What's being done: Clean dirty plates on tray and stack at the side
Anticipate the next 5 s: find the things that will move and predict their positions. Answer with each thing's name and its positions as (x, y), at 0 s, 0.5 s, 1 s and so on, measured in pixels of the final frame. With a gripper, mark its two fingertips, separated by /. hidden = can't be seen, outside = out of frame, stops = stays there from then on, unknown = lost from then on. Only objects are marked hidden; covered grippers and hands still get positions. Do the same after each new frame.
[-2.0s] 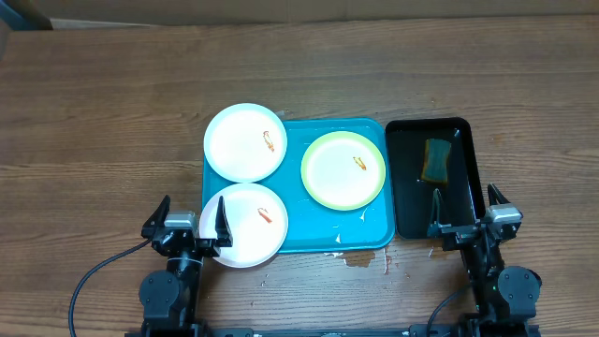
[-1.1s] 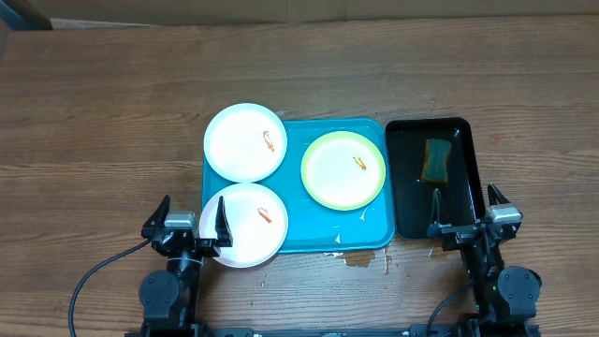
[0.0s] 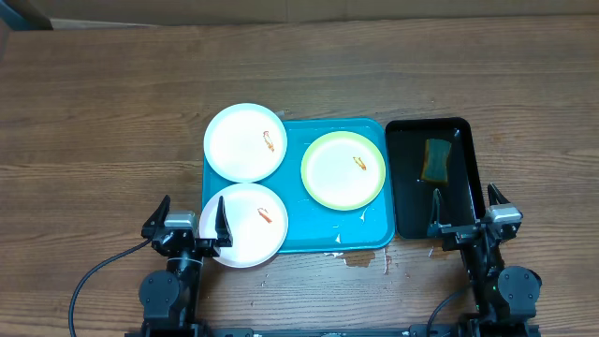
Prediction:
robot's left gripper: (170, 197)/(220, 198) (170, 197)/(220, 198) (170, 197)/(220, 198) (170, 197)/(220, 198) (170, 197)/(220, 198) (170, 197)/(220, 198) (170, 197)/(220, 198) (170, 197)/(220, 198) (170, 197)/(220, 198) (160, 197)/(212, 199) (211, 193)/(257, 216)

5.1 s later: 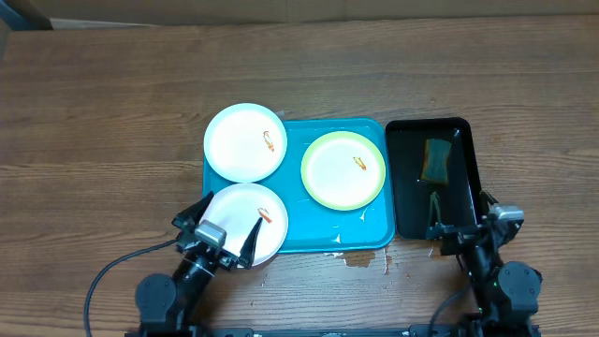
robot's left gripper: (214, 194)/(259, 217) (208, 168)/(254, 182) (241, 148)/(259, 142) (283, 171)/(302, 172) (293, 180)/(311, 182) (296, 177)/(311, 178) stops
robot's right gripper: (434, 195)/(480, 193) (454, 162)/(507, 170) (423, 168)/(470, 182) (420, 165)/(465, 179) (420, 154)/(462, 169) (416, 176)/(450, 189) (421, 175)/(454, 188) (427, 170)/(445, 175) (421, 161)/(457, 171) (430, 157)/(444, 161) (420, 160)/(456, 169)

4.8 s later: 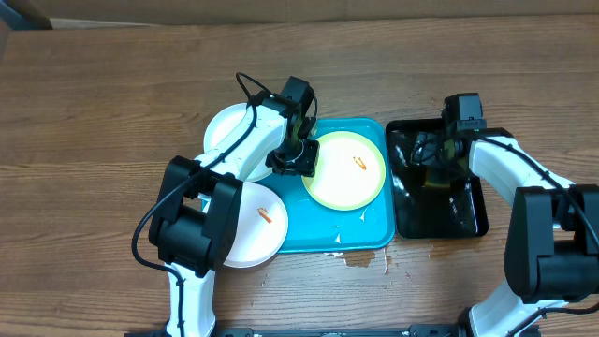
green and yellow sponge: (439, 168) (438, 173) (437, 173) (439, 178) (440, 172) (432, 166) (413, 161) (393, 156) (372, 160) (369, 165) (367, 167)
robot's left gripper: (296, 173)/(313, 174) (296, 173)/(313, 174) (297, 174)/(310, 175) (303, 172)/(303, 172) (298, 169)/(307, 170) (299, 172)/(299, 172) stops
robot's right gripper: (419, 153)/(455, 162) (428, 169)/(452, 175) (439, 169)/(440, 169) (440, 176)/(440, 176) (444, 167)/(444, 167) (436, 167)/(436, 167) (437, 170)/(438, 170) (406, 159)/(406, 159) (366, 152)/(366, 152) (371, 157)/(371, 157) (370, 162)/(371, 162)

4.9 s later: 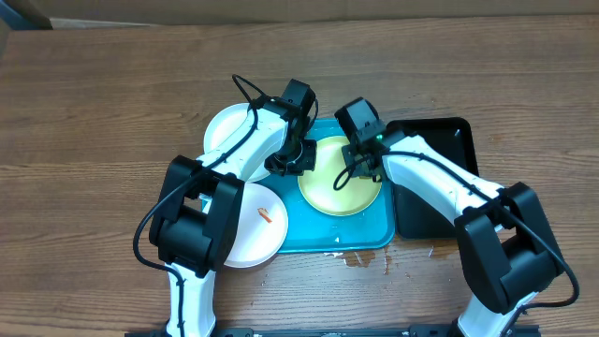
green and yellow sponge: (368, 167) (366, 170) (365, 174) (364, 172) (364, 171) (364, 172) (361, 174) (356, 176) (351, 178) (343, 158) (391, 157)
robot's right gripper: (369, 157)/(369, 157) (369, 160)/(369, 159) (364, 166)/(374, 164) (362, 161)/(373, 159) (362, 163)/(375, 160) (367, 159)/(368, 159) (365, 166)/(365, 166) (358, 169)/(359, 169) (351, 173)/(351, 173) (341, 156)/(341, 156) (418, 152)/(419, 152)

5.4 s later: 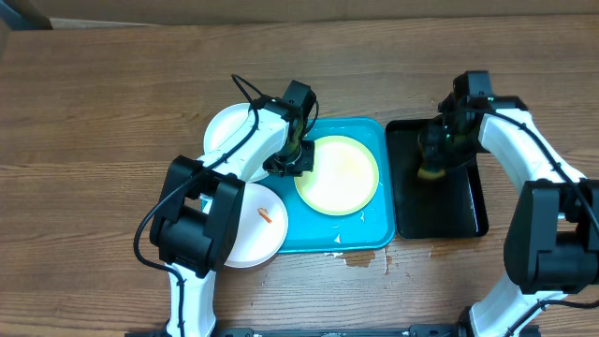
yellow-green plate: (336, 175) (336, 175) (337, 176) (336, 155) (355, 126) (400, 133) (420, 137) (417, 132) (381, 118) (256, 95) (136, 108)
robot's left gripper: (294, 173)/(297, 173) (286, 174)/(302, 174) (290, 173)/(301, 173) (294, 162)/(294, 162) (303, 106)/(304, 106) (367, 121)/(368, 121) (392, 125)/(392, 125) (384, 114)/(385, 114) (361, 116)/(362, 116) (182, 91)/(182, 91) (79, 134)/(80, 134)
robot's right gripper: (427, 160)/(432, 161) (429, 143)/(458, 153) (459, 127)/(498, 149) stops

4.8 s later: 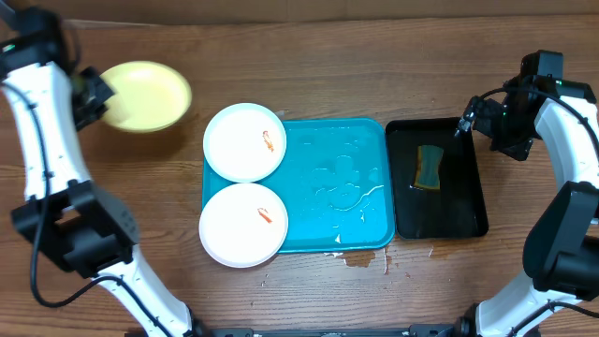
yellow-green plate: (145, 96) (123, 125) (126, 133) (129, 140) stops
white plate with sauce stain: (245, 142) (245, 142) (245, 142) (245, 142) (245, 142) (245, 142) (245, 142) (245, 142) (245, 142) (251, 142) (281, 142)
robot's left gripper: (99, 118)/(99, 117) (86, 147)/(86, 147) (87, 156)/(94, 150) (138, 160)/(154, 142) (198, 161)/(221, 152) (187, 154)/(218, 145) (193, 160)/(218, 152) (204, 155)/(227, 149) (200, 155)/(221, 150) (206, 162)/(225, 157) (245, 161)/(262, 158)

